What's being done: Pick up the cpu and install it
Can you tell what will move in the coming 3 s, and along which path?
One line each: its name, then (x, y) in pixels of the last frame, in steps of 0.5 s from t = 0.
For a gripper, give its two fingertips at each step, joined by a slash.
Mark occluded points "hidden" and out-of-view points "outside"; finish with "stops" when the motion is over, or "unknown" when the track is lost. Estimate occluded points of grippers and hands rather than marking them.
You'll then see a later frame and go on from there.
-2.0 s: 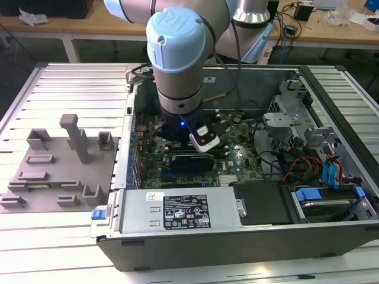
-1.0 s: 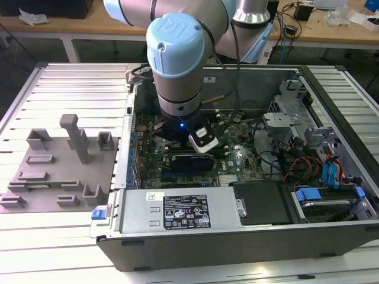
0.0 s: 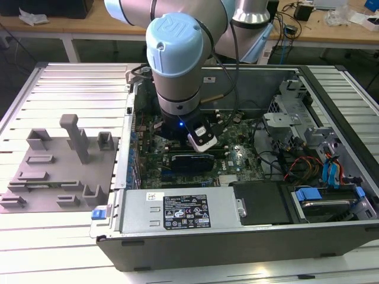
gripper: (183, 143)/(183, 143) (183, 144)/(183, 144) (184, 141)/(183, 141) (184, 139)/(184, 139) (191, 142)/(190, 142) (199, 141)/(199, 141) (203, 136)/(202, 136)

